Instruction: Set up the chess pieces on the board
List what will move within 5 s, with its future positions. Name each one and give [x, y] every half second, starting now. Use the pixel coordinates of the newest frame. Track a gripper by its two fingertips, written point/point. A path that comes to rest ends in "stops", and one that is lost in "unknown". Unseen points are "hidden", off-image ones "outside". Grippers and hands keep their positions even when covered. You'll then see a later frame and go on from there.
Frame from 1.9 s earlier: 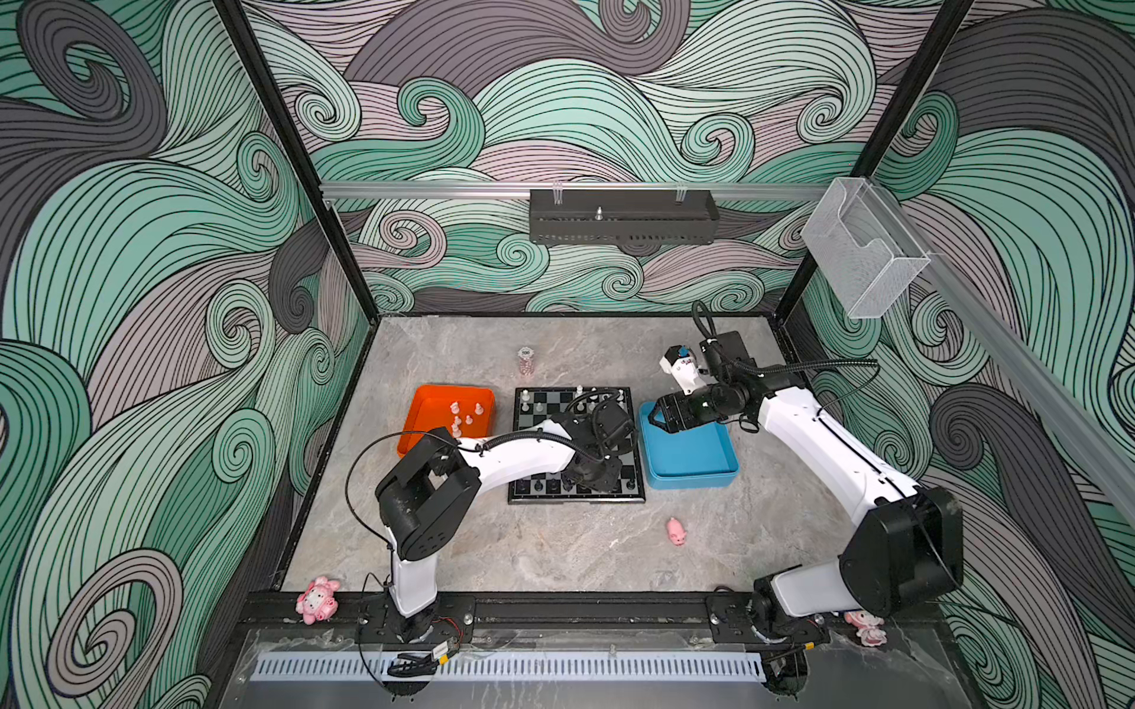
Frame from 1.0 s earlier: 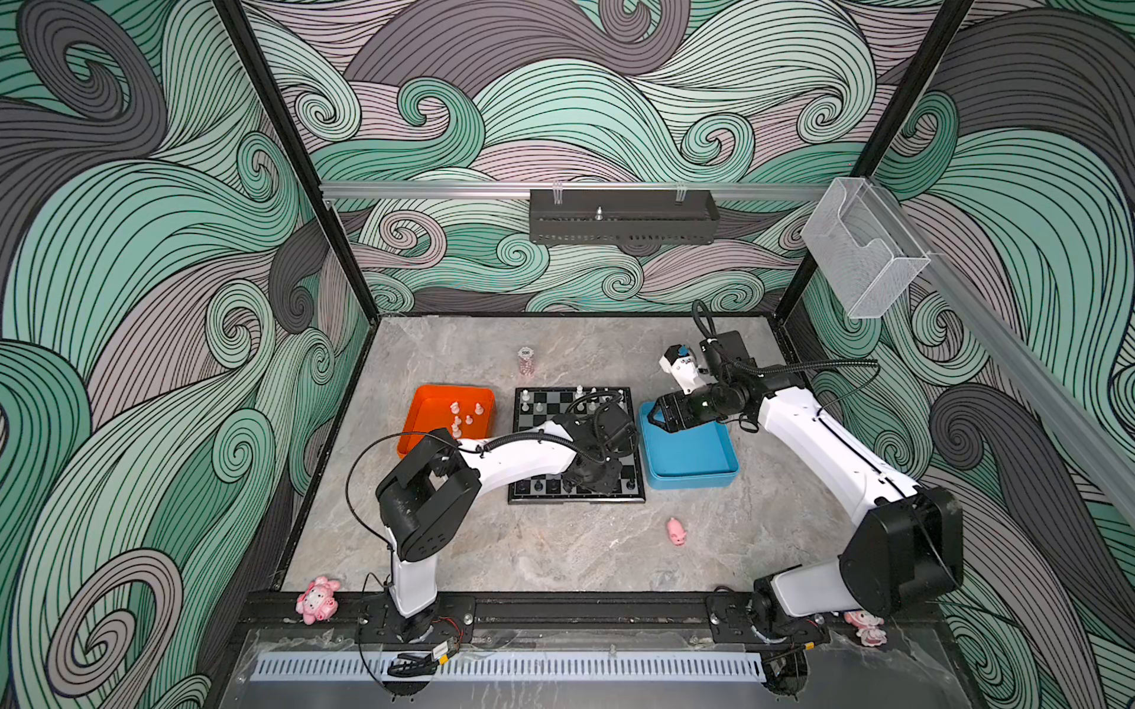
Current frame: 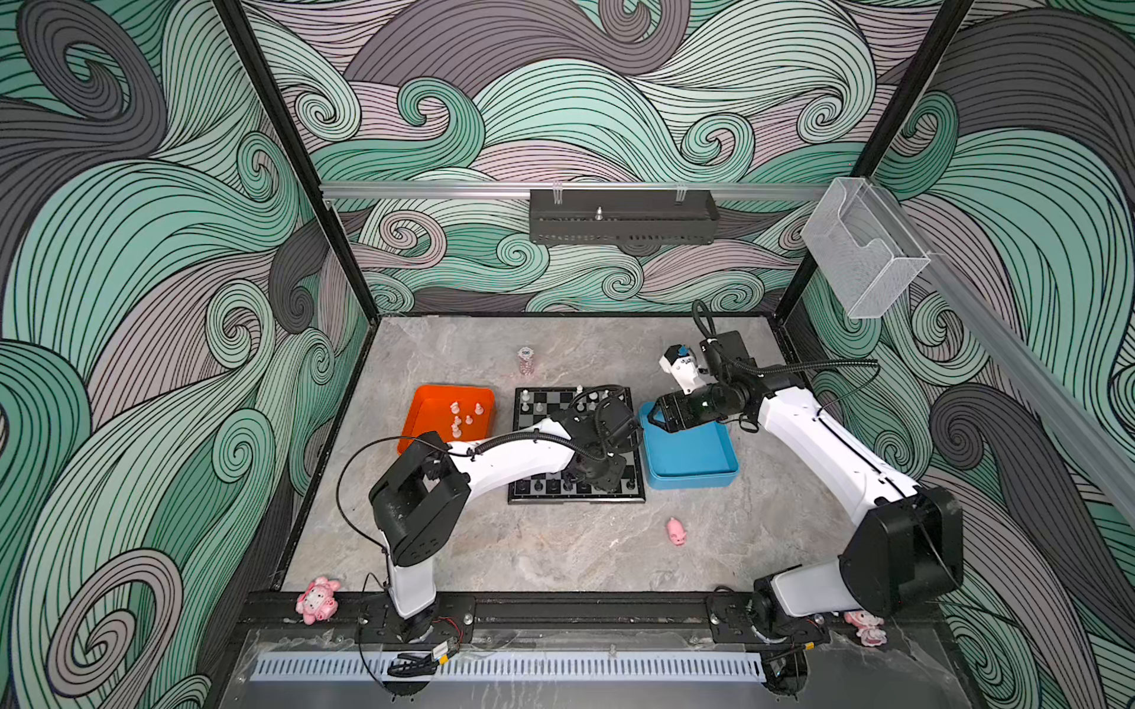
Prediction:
black chess pawn: [677, 427] [677, 427] [677, 427] [677, 427] [677, 427] [677, 427] [677, 427] [677, 426] [677, 422] [676, 417] [652, 446]
robot's left gripper: [598, 473]/[611, 479] [598, 447]/[621, 457] [521, 386]/[564, 389] [472, 399]/[514, 390] [479, 404]/[519, 395] stops
robot's right gripper: [650, 419]/[676, 411] [652, 417]/[680, 410] [671, 411]/[702, 412] [675, 423]/[702, 423] [677, 423]/[694, 423] [677, 420]/[688, 420] [676, 421]/[684, 420] [676, 421]/[683, 421] [676, 423]/[682, 422] [676, 419]/[680, 418] [641, 435]/[645, 434]

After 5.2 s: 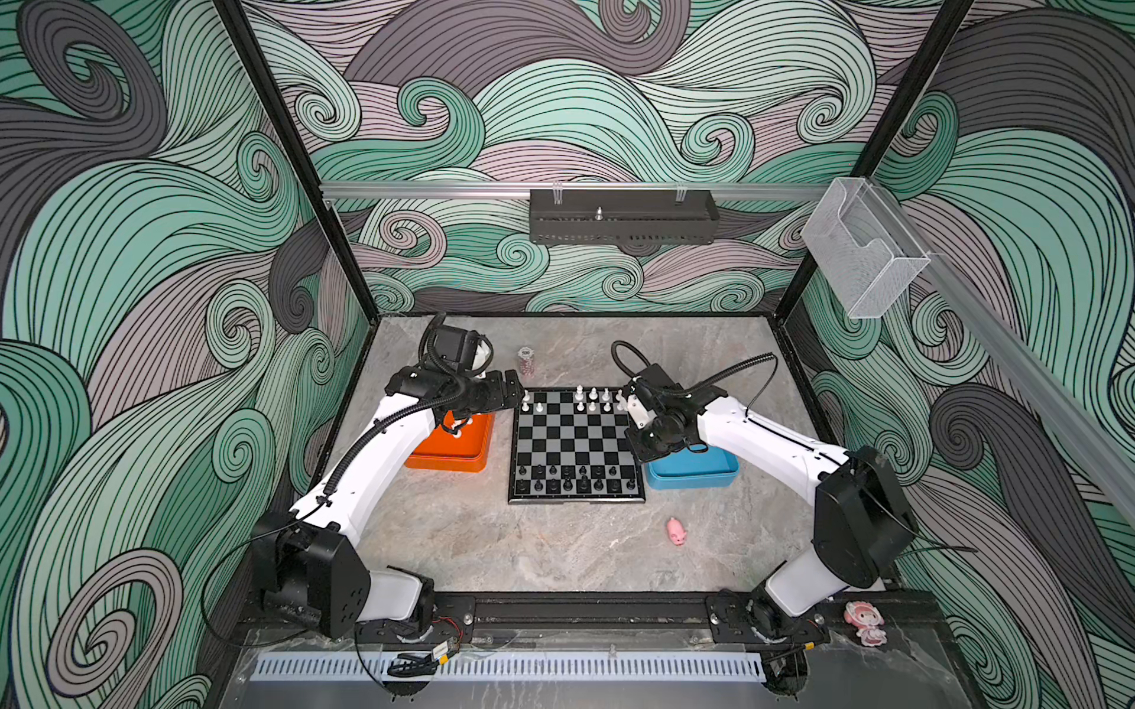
robot's right gripper: [634, 454]/[638, 452] [627, 463]/[631, 461] [626, 464]/[630, 463] [627, 468]/[631, 467] [626, 468]/[630, 467] [625, 469]/[629, 467] [625, 468]/[629, 466] [625, 467]/[629, 466] [623, 468]/[631, 465] [620, 453]/[636, 447] [649, 413]/[689, 408]

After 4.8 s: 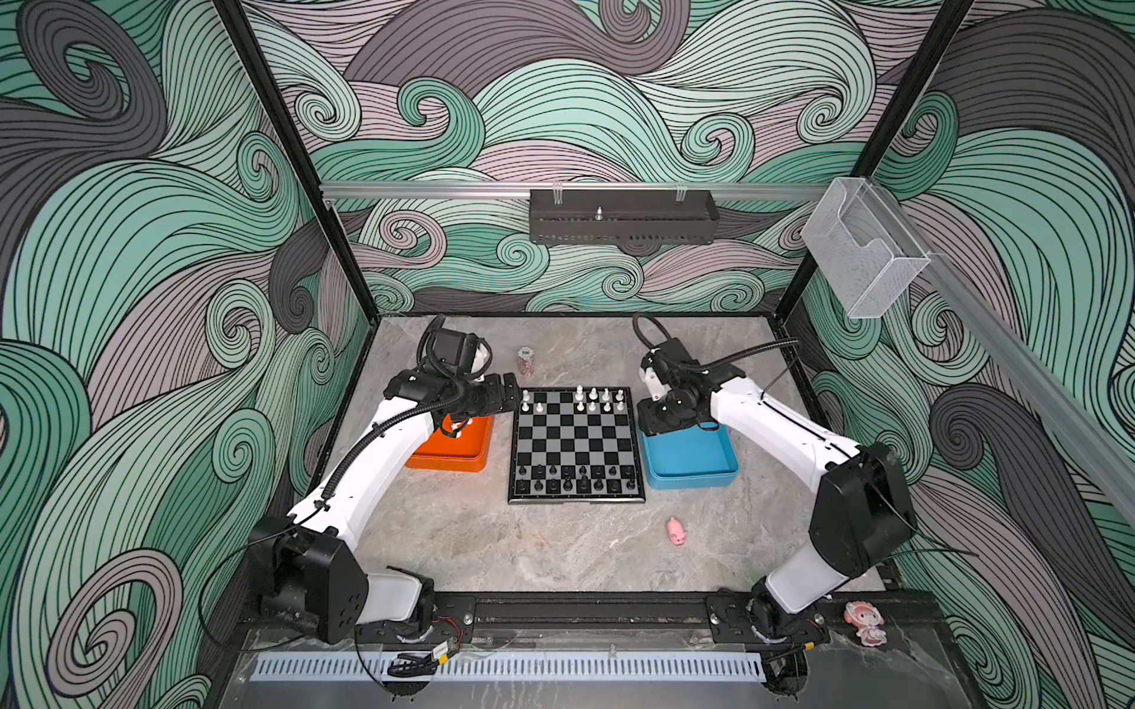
robot's left gripper: [481, 405]/[521, 395] [428, 414]/[471, 396] [409, 433]/[447, 408] [421, 426]/[451, 408] [434, 435]/[462, 421] [437, 431]/[458, 422] [443, 431]/[461, 424] [445, 431]/[459, 426] stops
robot's right gripper: [641, 426]/[662, 422] [654, 402]/[697, 400] stops

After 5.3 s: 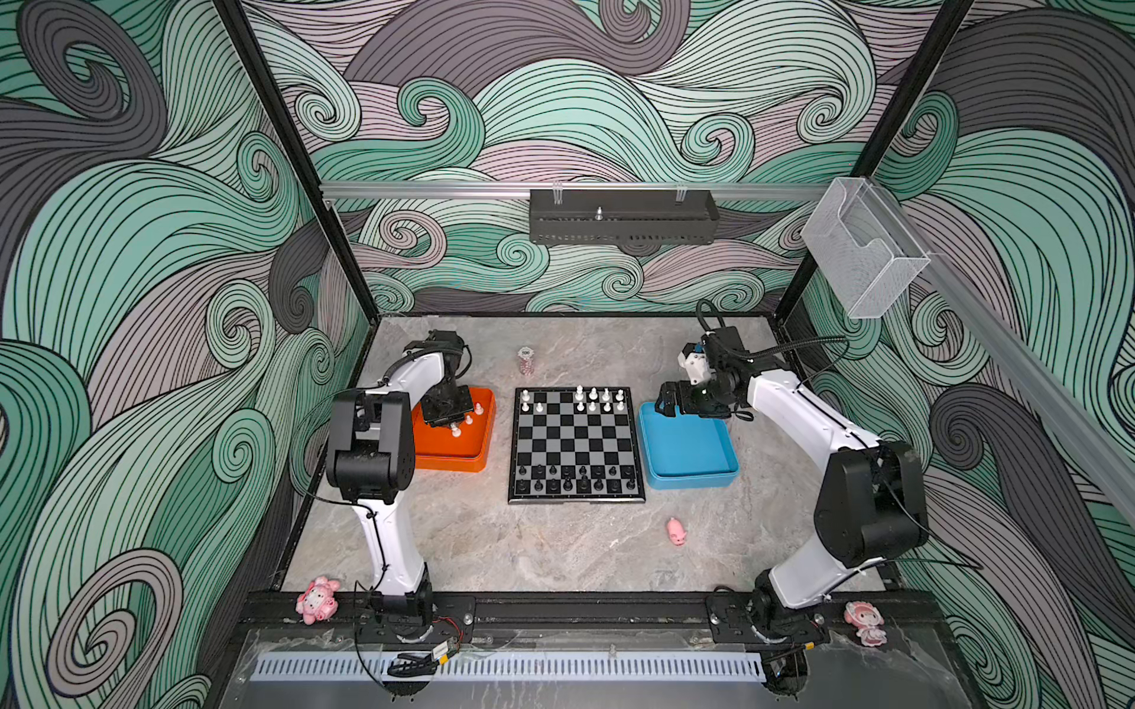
white chess piece: [456, 429] [479, 410] [501, 391] [526, 378] [555, 386] [561, 390] stops
robot's left gripper: [452, 427]/[457, 426] [450, 422]/[456, 421] [469, 388]/[475, 387] [526, 374]/[531, 374] [551, 382]/[556, 383] [558, 385]/[563, 385] stops

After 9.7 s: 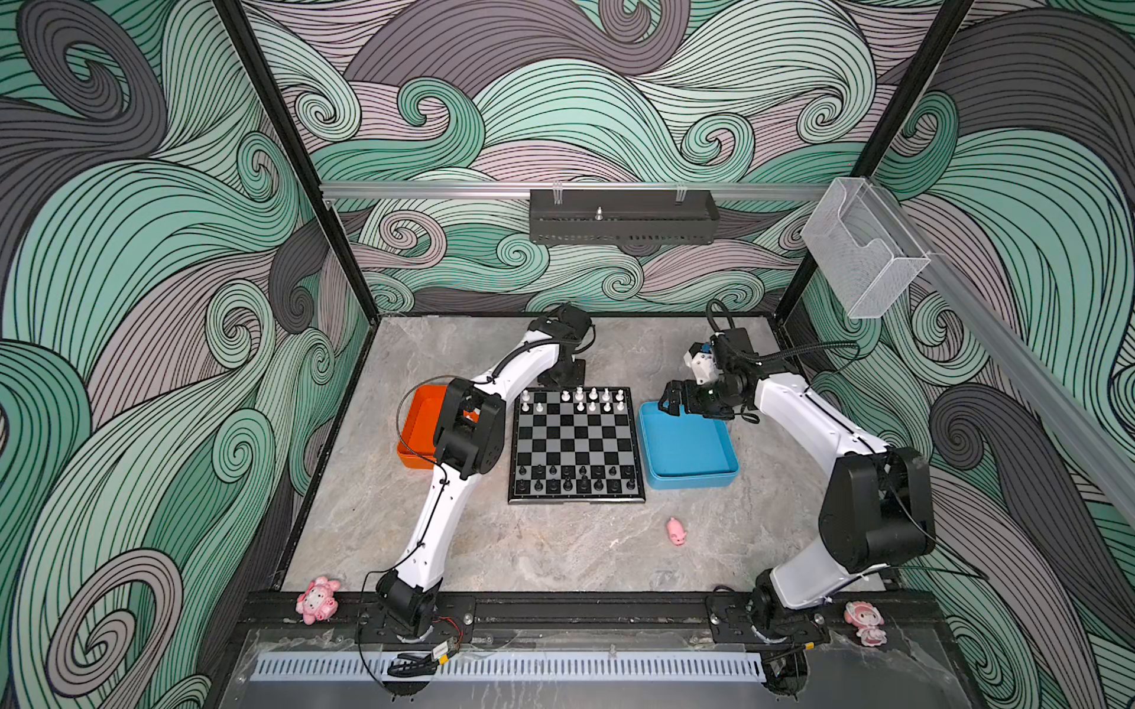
white chess piece: hidden hidden hidden hidden [458, 418] [458, 418] [458, 418] [458, 418] [455, 415] [454, 406] [527, 388]
robot's left gripper: [562, 388]/[572, 389] [559, 386]/[576, 387] [529, 357]/[565, 359] [422, 390]/[466, 377] [431, 415]/[460, 402] [444, 422]/[462, 414] [450, 417]/[462, 413] [453, 419]/[460, 416] [454, 418]/[458, 417] [452, 404]/[456, 403] [523, 384]/[527, 385]
robot's right gripper: [660, 406]/[698, 410] [661, 406]/[699, 410] [653, 404]/[693, 404] [598, 413]/[637, 403] [605, 426]/[644, 416] [624, 423]/[663, 416] [629, 419]/[667, 413] [630, 418]/[668, 413] [630, 417]/[669, 412] [636, 412]/[674, 408] [649, 412]/[689, 409]

